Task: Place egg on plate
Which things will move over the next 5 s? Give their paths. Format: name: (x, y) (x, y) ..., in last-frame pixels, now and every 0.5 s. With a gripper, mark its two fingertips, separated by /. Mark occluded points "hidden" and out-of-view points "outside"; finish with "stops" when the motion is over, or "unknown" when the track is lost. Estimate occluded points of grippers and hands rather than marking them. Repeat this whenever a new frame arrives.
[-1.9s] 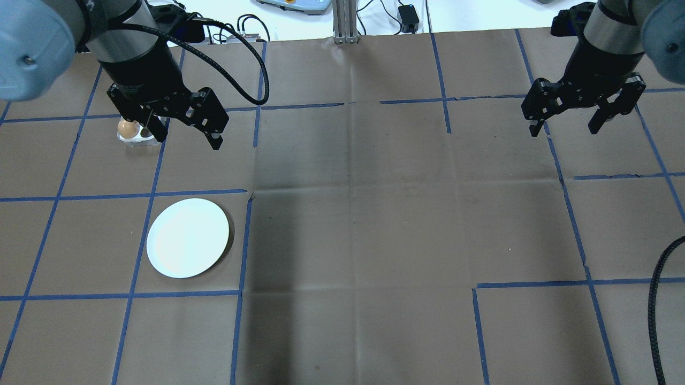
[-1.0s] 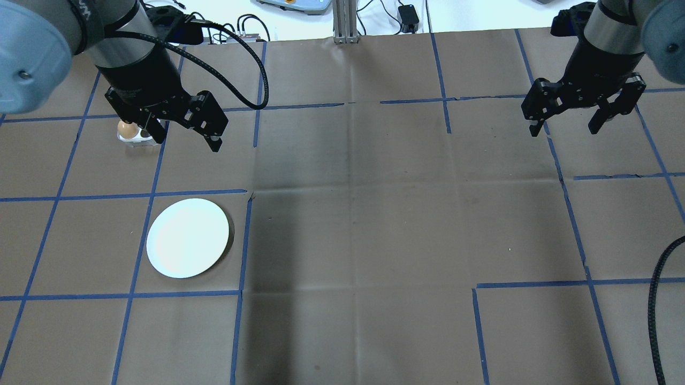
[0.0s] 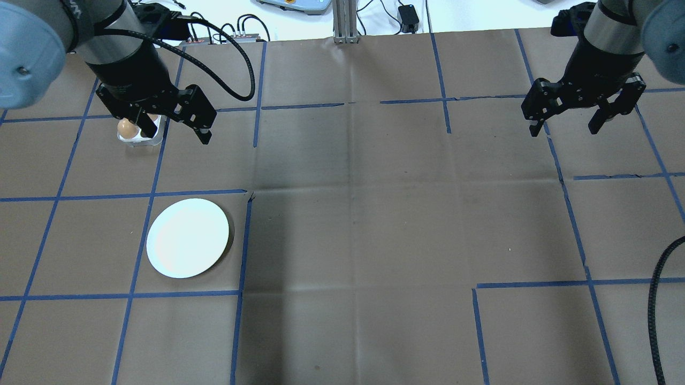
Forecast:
robot's left gripper: (158, 135)/(208, 141) (108, 134)/(156, 135) (96, 126)/(138, 126) (84, 130)/(122, 131) (91, 125)/(126, 126) (105, 131)/(135, 130) (107, 128)/(135, 127) (108, 125)/(136, 124) (112, 127)/(138, 126) (117, 129)/(135, 128) (122, 129)/(131, 129)

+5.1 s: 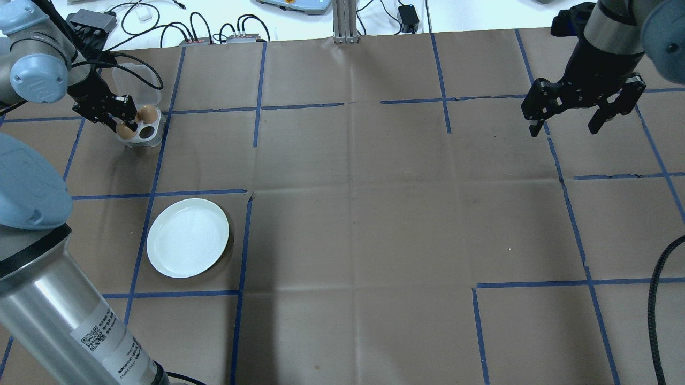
brown egg: (125, 128) (121, 126) (115, 123) (135, 135) (155, 174) (177, 217) (198, 211) stops
robot's left gripper: (123, 129)/(130, 129) (117, 124)/(125, 123) (110, 120)/(118, 120) (136, 140)/(145, 139) (158, 194)/(167, 191) (165, 219)/(187, 211) (160, 223)/(192, 211) (138, 188)/(170, 178) (114, 143)/(146, 138) (112, 129)/(144, 129) (115, 116)/(138, 131)

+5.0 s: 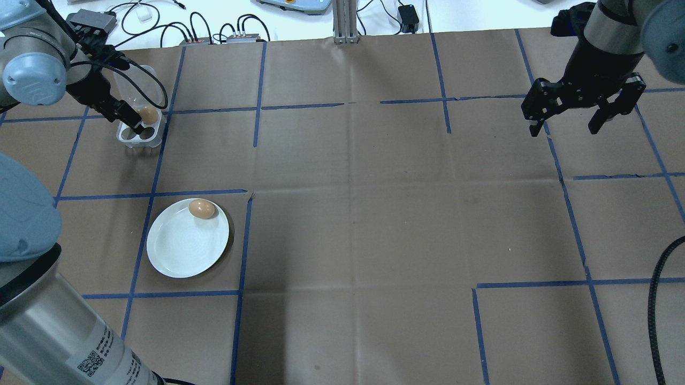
brown egg: (131, 114) (131, 114) (131, 114) (132, 114) (134, 114) (134, 113) (136, 114) (136, 113) (126, 109) (128, 123) (141, 156)
robot's left gripper: (115, 116)/(138, 131) (111, 103)/(124, 125) (116, 97)/(125, 122) (124, 102)/(131, 126) (127, 104)/(134, 128) (129, 106)/(135, 127) (133, 115)/(136, 123) (131, 113)/(132, 118) (123, 106)/(125, 111) (125, 118)/(128, 124) (145, 162)/(149, 167)

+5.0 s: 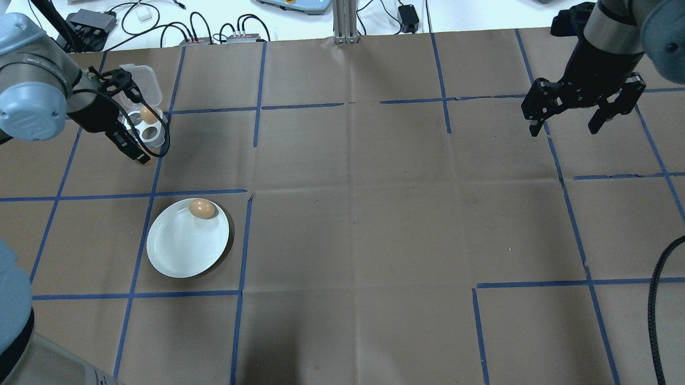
brown egg: (141, 156) (171, 205) (177, 215) stops
robot's left gripper: (145, 162)/(149, 167) (169, 203)/(182, 215) (163, 203)/(187, 221) (142, 180)/(168, 197) (122, 140)/(154, 148) (118, 122)/(152, 118) (126, 120)/(158, 112) (131, 123)/(159, 116) (132, 121)/(159, 114) (133, 119)/(160, 111) (138, 119)/(159, 113)

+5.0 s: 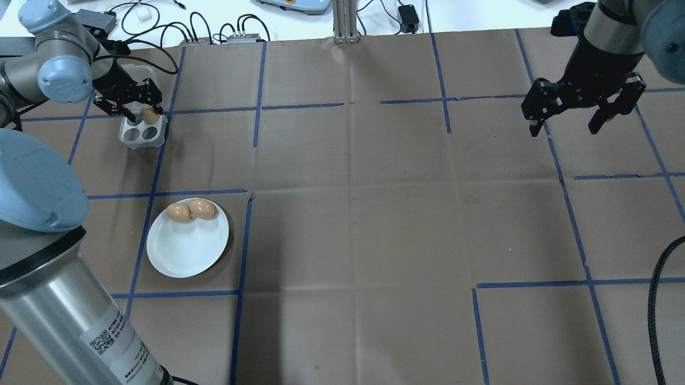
brown egg: (150, 114) (147, 115) (148, 114) (141, 110) (150, 131) (167, 183) (180, 214) (186, 224) (199, 227) stops
robot's left gripper: (138, 119)/(159, 113) (144, 118)/(153, 116) (146, 115)/(150, 114) (137, 111)/(142, 109) (150, 132)/(156, 129) (163, 189)/(173, 185) (172, 221)/(189, 214) (162, 231)/(199, 213) (156, 225)/(194, 207) (128, 196)/(171, 179) (143, 148)/(192, 140)

